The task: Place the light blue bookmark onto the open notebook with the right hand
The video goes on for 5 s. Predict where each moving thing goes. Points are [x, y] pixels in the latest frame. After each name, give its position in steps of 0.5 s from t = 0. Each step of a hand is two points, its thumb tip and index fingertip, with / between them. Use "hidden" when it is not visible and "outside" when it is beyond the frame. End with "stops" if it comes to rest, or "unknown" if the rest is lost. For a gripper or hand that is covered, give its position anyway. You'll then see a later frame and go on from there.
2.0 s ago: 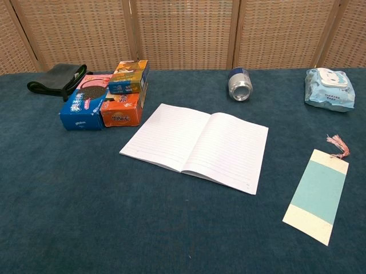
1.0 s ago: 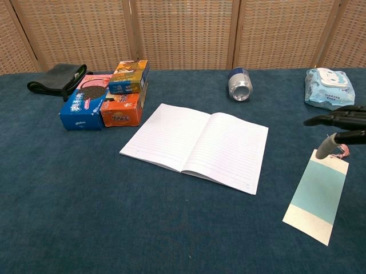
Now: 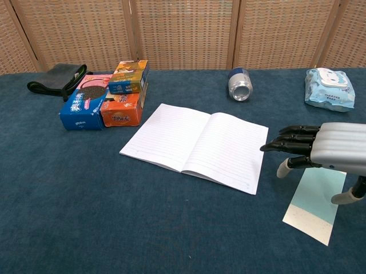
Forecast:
light blue bookmark with pink tassel: [319, 193] [319, 193] [319, 193] [319, 193] [326, 196] [314, 160] [272, 115] [216, 106] [185, 127] [182, 134] [179, 135]
silver five-fingered robot hand: [333, 200]/[280, 176] [349, 202]/[294, 180] [354, 205]/[291, 182] [354, 207]/[289, 183] [350, 205]/[300, 189] [334, 171]/[290, 154] [289, 126]/[251, 111] [232, 112]/[202, 102] [202, 129]/[173, 121] [200, 135]/[170, 128] [199, 131]/[145, 121]

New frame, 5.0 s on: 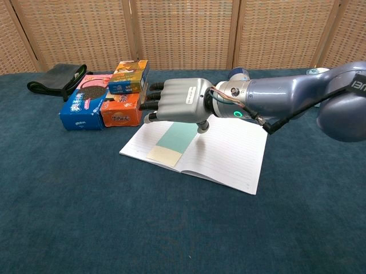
light blue bookmark with pink tassel: [179, 135] [179, 135] [179, 135] [179, 135] [182, 137] [183, 139] [187, 136] [186, 136] [183, 138] [183, 139] [180, 140]
silver five-fingered robot hand: [199, 131]/[145, 121] [188, 95]/[156, 94] [206, 127]/[176, 124] [189, 144]/[163, 142] [188, 156]/[161, 151] [193, 160]/[164, 155] [197, 155]/[167, 150] [194, 155]/[165, 150] [193, 158]/[163, 153] [192, 159]/[162, 155] [189, 155]/[160, 153]

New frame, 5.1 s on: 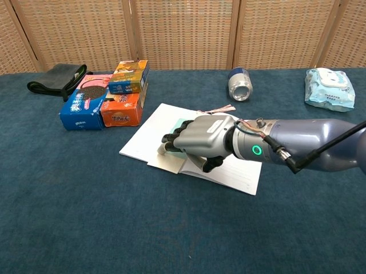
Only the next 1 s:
silver five-fingered robot hand: [188, 154]/[160, 152] [193, 152]/[165, 150] [186, 146]/[159, 144]

